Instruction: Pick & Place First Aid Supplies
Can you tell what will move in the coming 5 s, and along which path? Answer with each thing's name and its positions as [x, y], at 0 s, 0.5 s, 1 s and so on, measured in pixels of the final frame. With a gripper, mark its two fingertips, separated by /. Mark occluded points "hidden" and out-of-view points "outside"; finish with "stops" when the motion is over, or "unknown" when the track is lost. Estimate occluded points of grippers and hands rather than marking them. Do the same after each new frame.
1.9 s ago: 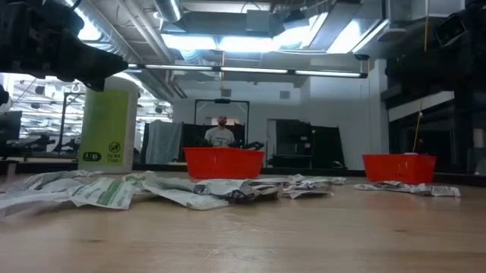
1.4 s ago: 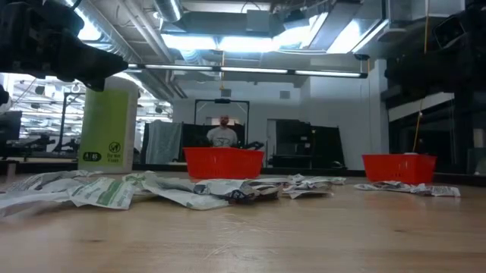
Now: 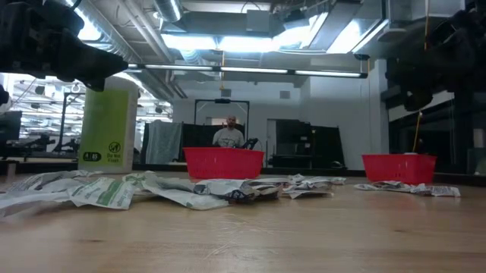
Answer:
orange and white sachet: [315, 180] [315, 180] [315, 180] [315, 180] [314, 180] [314, 180] [314, 178] [295, 157] [263, 114] [231, 72] [230, 79]
robot's right gripper: [401, 77]/[387, 90] [388, 86]/[379, 95] [378, 112]/[369, 119] [345, 134]/[334, 128] [320, 188]/[312, 171] [313, 190]/[310, 180] [313, 187]/[313, 186] [290, 164]/[290, 164] [259, 118]/[259, 118] [230, 73]/[230, 73] [236, 89]/[237, 88]

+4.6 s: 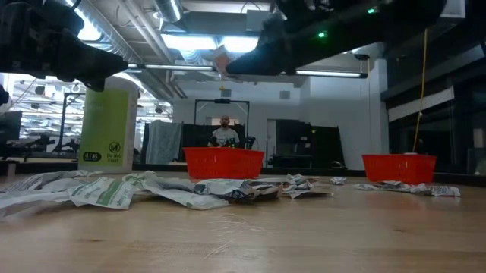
orange and white sachet: [225, 64] [232, 83] hidden hidden hidden hidden hidden hidden hidden hidden hidden
orange and white sachet: [304, 185] [304, 185] [304, 185] [304, 185] [304, 185] [304, 185] [304, 185] [304, 183] [304, 175] [308, 179] [311, 183]
robot's right gripper: [229, 74]/[230, 74] [235, 91]/[236, 91] [233, 95]/[235, 95] [230, 98]/[237, 102] [233, 120]/[239, 123] [274, 164]/[273, 164] [295, 164]/[294, 160] [302, 177]/[302, 167] [306, 185]/[304, 175] [311, 195]/[307, 187] [317, 185]/[310, 181]

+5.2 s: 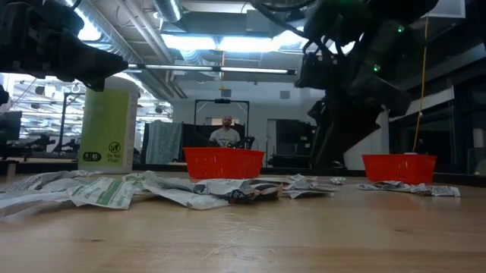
orange and white sachet: [313, 185] [312, 185] [310, 185] [307, 180] [295, 167] [259, 130] [232, 105] [235, 121] hidden hidden hidden
robot's right gripper: [314, 167]/[307, 164] [317, 183]/[310, 177] [318, 205]/[314, 199] [316, 202]/[316, 202] [298, 172]/[298, 172] [247, 126]/[247, 126] [237, 107]/[237, 107] [237, 118]/[237, 118] [234, 116]/[238, 116] [231, 121]/[235, 123] [251, 151]/[251, 150]

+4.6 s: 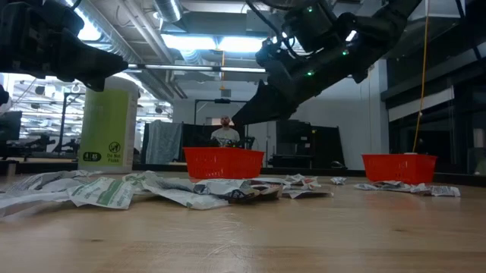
wrapped adhesive bandage: [270, 180] [270, 180] [270, 180] [271, 161] [271, 142] [272, 123] [303, 112] [334, 102] [365, 91] [391, 100] [398, 102]
robot's right gripper: [233, 126]/[236, 127] [252, 153]/[253, 151] [256, 183]/[257, 178] [257, 189]/[258, 189] [255, 169]/[255, 169] [262, 118]/[262, 118] [283, 89]/[283, 89] [325, 97]/[325, 97] [368, 99]/[369, 98] [393, 108]/[394, 108] [394, 109]/[396, 108]

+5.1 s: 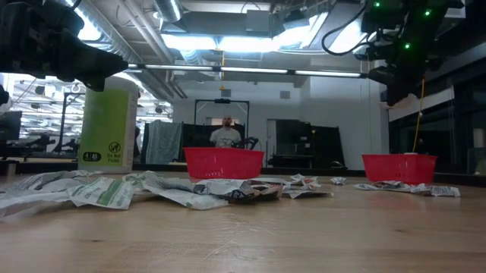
red and white sachet: [302, 180] [302, 180] [302, 180] [302, 180] [302, 180] [302, 180] [302, 180] [302, 180] [299, 180] [285, 170] [261, 151]
robot's right gripper: [393, 110]/[397, 108] [390, 113]/[396, 111] [360, 106]/[366, 109] [341, 109]/[346, 112] [319, 131]/[322, 133] [314, 149]/[320, 151] [304, 167]/[310, 168] [302, 187]/[309, 187] [304, 186]/[306, 186] [299, 182]/[300, 182] [271, 151]/[272, 151]

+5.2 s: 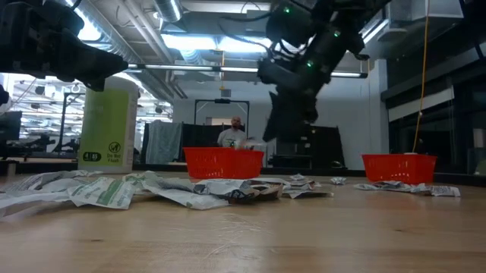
red and white sachet: [251, 144] [259, 163] [264, 179] [264, 179] [264, 179] [265, 179] [266, 180] [256, 159] [231, 120] [219, 109] hidden
robot's right gripper: [259, 138]/[260, 138] [247, 126]/[248, 126] [258, 148]/[259, 148] [261, 150]/[257, 147] [263, 159]/[260, 156] [261, 183]/[258, 179] [264, 184]/[264, 184] [257, 156]/[257, 156] [222, 110]/[222, 110] [225, 115]/[226, 115] [225, 115]/[227, 115]

